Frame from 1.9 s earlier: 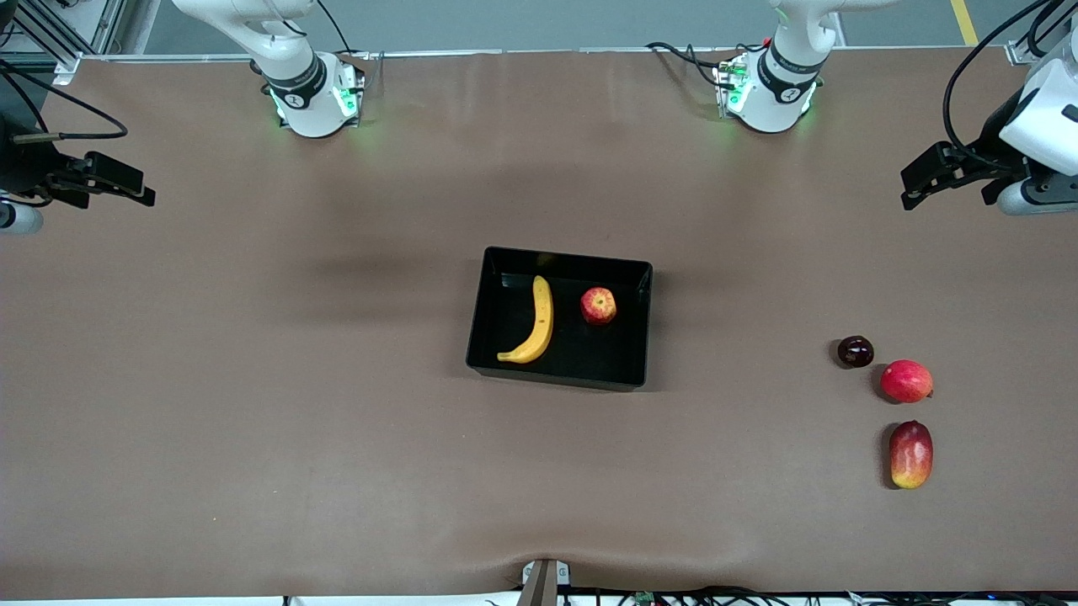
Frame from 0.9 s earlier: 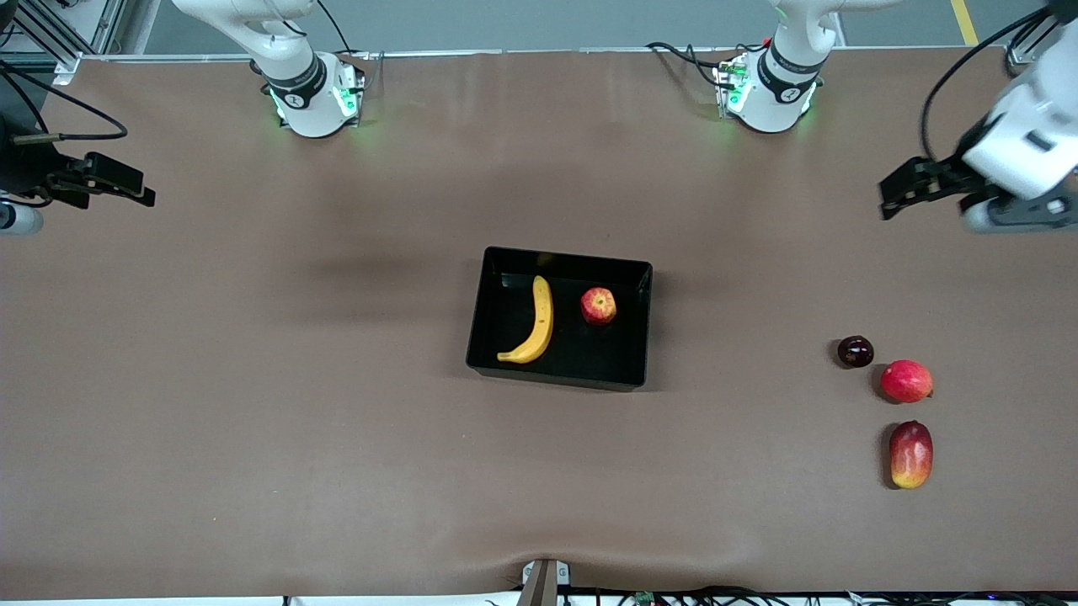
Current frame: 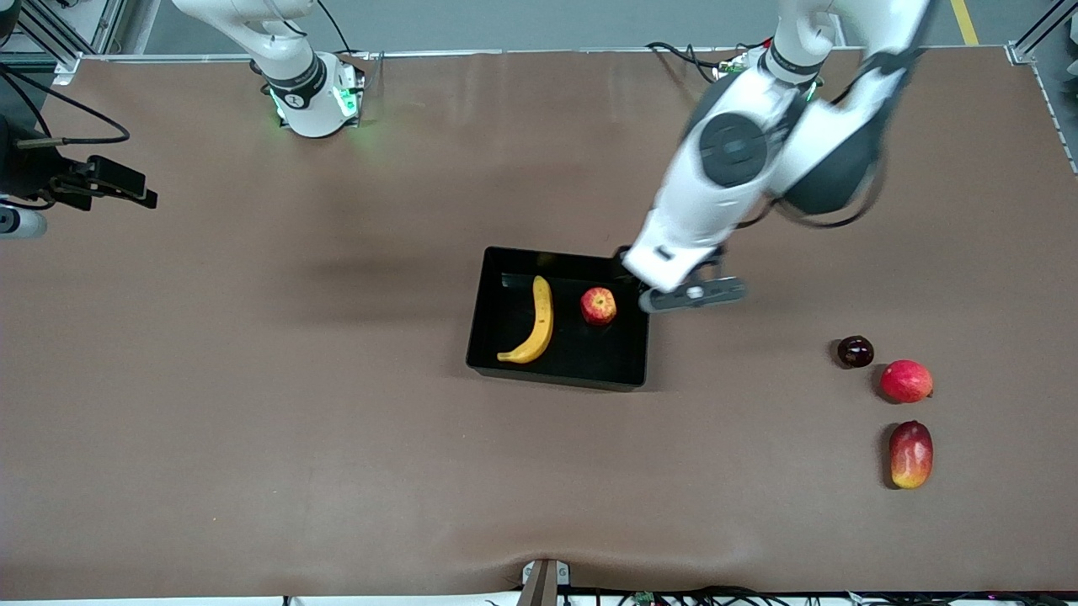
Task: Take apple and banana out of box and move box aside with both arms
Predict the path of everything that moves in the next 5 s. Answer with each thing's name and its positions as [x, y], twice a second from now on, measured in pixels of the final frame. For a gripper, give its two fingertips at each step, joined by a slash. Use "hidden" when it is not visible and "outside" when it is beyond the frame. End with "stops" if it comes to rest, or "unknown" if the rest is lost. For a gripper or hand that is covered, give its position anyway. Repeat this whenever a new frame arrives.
red-yellow apple: [598, 305] [598, 305] hidden hidden hidden [652, 338] [727, 361] [795, 378] [803, 385] stops
robot's left gripper: [631, 277]/[686, 270] [568, 303]/[616, 296] [574, 306]/[619, 299] [578, 308]/[616, 301] [580, 315]/[609, 309] [613, 326]/[646, 319] [712, 359]/[748, 356] [787, 379]/[819, 378] [790, 386]/[820, 385] [792, 393]/[840, 393] [743, 375]/[796, 376]

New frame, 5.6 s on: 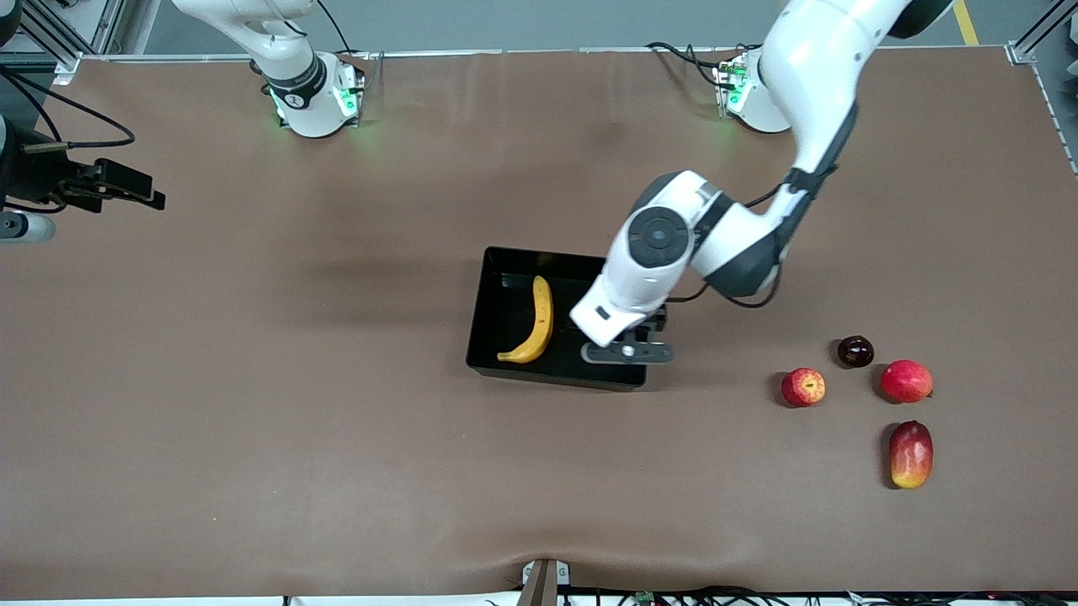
yellow banana: [534, 325] [534, 325] [534, 325] [529, 324] [527, 326] [531, 335] [563, 355] [653, 399] [757, 431] [812, 443] [844, 449]
black rectangular box: [561, 318] [561, 318] [561, 318] [561, 318] [561, 318] [561, 320] [561, 322] [561, 322] [561, 322] [553, 322] [509, 320]
robot's left gripper: [585, 330]/[635, 331] [527, 323]/[573, 330] [513, 318]/[556, 327] [517, 321]/[550, 328] [525, 328]/[541, 330] [524, 338]/[541, 341] [549, 345]/[568, 347] [653, 403]/[673, 405] [757, 433]/[778, 436] [814, 452]/[835, 458] [847, 454]/[867, 460]
robot's right gripper: [103, 206]/[162, 203] [104, 207]/[162, 204] [113, 217]/[169, 215] [132, 226]/[188, 223] [166, 252]/[216, 251] [226, 243]/[276, 246] [313, 260]/[363, 265] [382, 289]/[429, 295] [458, 307]/[500, 314] [468, 323]/[479, 324] [425, 312]/[427, 312]

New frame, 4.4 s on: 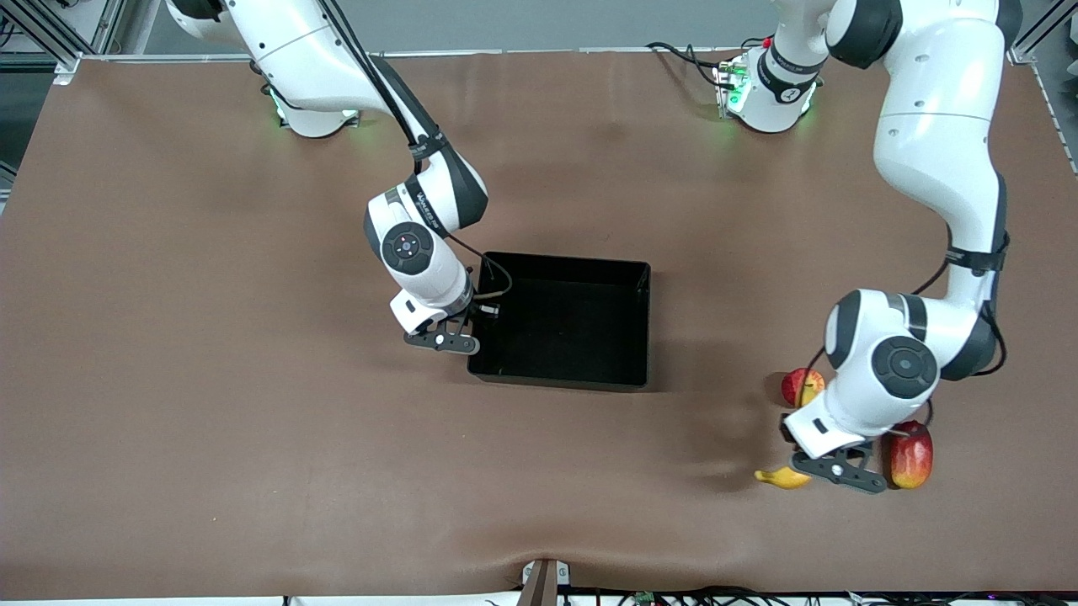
yellow banana: [802, 441] [844, 449] stops
black rectangular box: [561, 322] [529, 323] [451, 309] [367, 298] [273, 295] [230, 297] stops
robot's left gripper: [796, 447]/[816, 453] [844, 456]/[864, 463] [847, 449]/[865, 455] [838, 446]/[871, 456] [844, 455]/[899, 470] [874, 440]/[937, 449] [903, 379]/[974, 382] [924, 325]/[997, 327] [941, 281]/[1014, 278] [927, 235]/[999, 230] [914, 231]/[984, 224]
robot's right gripper: [467, 321]/[486, 324] [443, 316]/[445, 316] [360, 299]/[362, 300] [287, 296]/[289, 296] [190, 310]/[193, 310] [147, 304]/[150, 304] [159, 304]/[162, 304] [158, 294]/[181, 293] [79, 306]/[125, 300] [23, 342]/[78, 333] [23, 304]/[75, 287]

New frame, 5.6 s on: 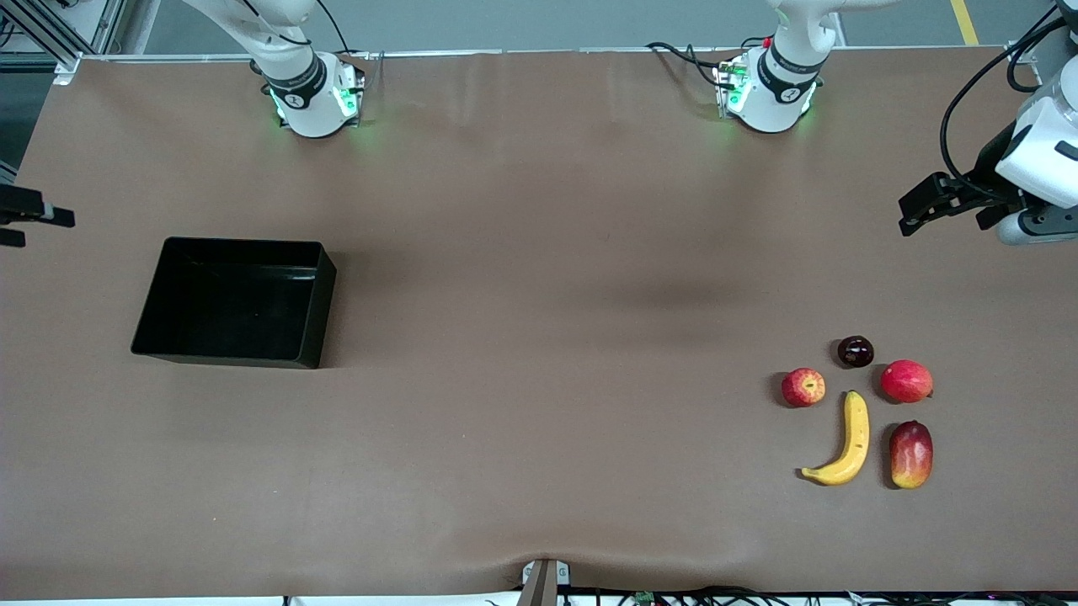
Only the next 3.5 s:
robot's right gripper: [27, 239]/[73, 220] [47, 193]/[105, 180] [46, 191]/[103, 181] [50, 192]/[107, 182] [50, 192]/[107, 182] [50, 189]/[115, 186] [59, 187]/[124, 190] [59, 187]/[124, 190]

